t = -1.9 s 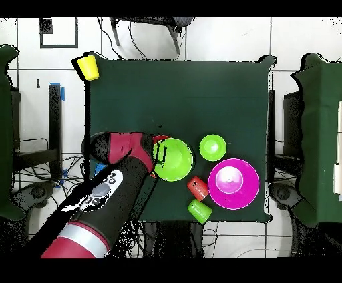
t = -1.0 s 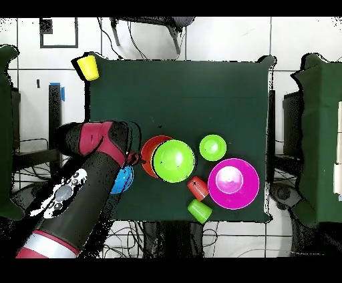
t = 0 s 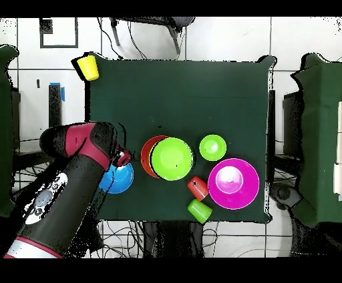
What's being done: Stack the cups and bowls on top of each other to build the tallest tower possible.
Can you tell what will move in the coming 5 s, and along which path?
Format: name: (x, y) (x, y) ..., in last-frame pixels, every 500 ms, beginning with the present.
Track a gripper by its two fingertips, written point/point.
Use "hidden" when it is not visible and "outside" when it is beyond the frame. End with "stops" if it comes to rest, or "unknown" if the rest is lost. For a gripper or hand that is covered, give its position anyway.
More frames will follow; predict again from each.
gripper: (134, 152)/(140, 159) (129, 154)/(135, 161) (118, 148)/(124, 156) (114, 133)/(120, 140) (118, 127)/(124, 134) (125, 117)/(131, 125) (147, 99)/(154, 108) (185, 90)/(193, 99) (232, 96)/(242, 104) (269, 115)/(280, 123) (263, 144)/(273, 153)

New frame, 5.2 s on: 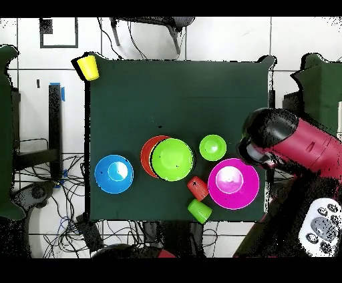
gripper: (254, 154)/(264, 163) (232, 162)/(241, 171) (223, 153)/(231, 161) (218, 157)/(225, 165) (210, 159)/(218, 167) (204, 157)/(212, 164) (204, 162)/(212, 169) (208, 166)/(216, 173) (212, 167)/(220, 174) (213, 168)/(221, 174) (211, 171)/(219, 178)

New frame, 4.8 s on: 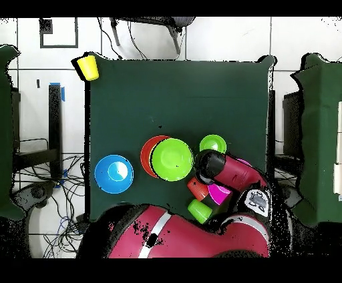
gripper: (212, 170)/(220, 176) (210, 174)/(218, 180) (209, 175)/(217, 181) (208, 177)/(216, 183) (207, 178)/(215, 184) (208, 177)/(216, 183) (210, 173)/(218, 179) (212, 173)/(220, 179) stops

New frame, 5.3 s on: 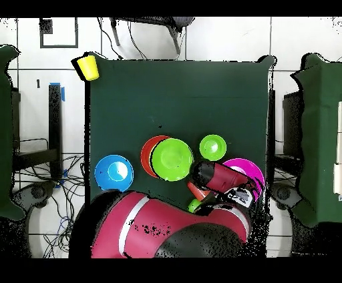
gripper: (215, 173)/(223, 179) (218, 168)/(226, 174) (220, 165)/(229, 171) (222, 165)/(230, 171) (222, 165)/(230, 171) (222, 166)/(230, 172) (224, 166)/(232, 173) (224, 166)/(233, 172) (226, 163)/(235, 169) (227, 162)/(235, 168) (227, 160)/(236, 166)

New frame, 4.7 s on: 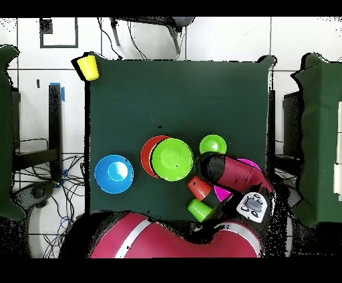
gripper: (227, 162)/(236, 168) (228, 159)/(237, 165) (232, 161)/(241, 167) (232, 161)/(241, 167) (233, 161)/(242, 168) (233, 160)/(242, 166) (233, 160)/(242, 166) (231, 161)/(240, 168) (224, 162)/(233, 168) (220, 163)/(229, 169) (219, 164)/(228, 170)

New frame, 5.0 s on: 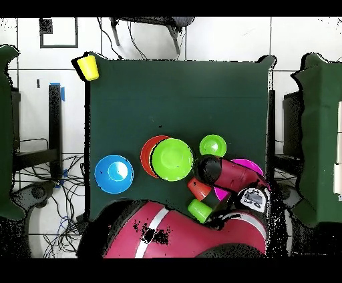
magenta bowl: (239, 184) (240, 184) (241, 184) (240, 184) (234, 186) (231, 184) (234, 184) (223, 185) (206, 186) (201, 177) (197, 169)
gripper: (219, 164)/(228, 170) (217, 168)/(225, 173) (223, 171)/(223, 171) (222, 172)/(222, 172) (214, 174)/(214, 174) (211, 176)/(211, 176) (215, 171)/(215, 171) (203, 170)/(203, 170) (187, 166)/(187, 166) (182, 154)/(182, 154) (183, 144)/(183, 144)

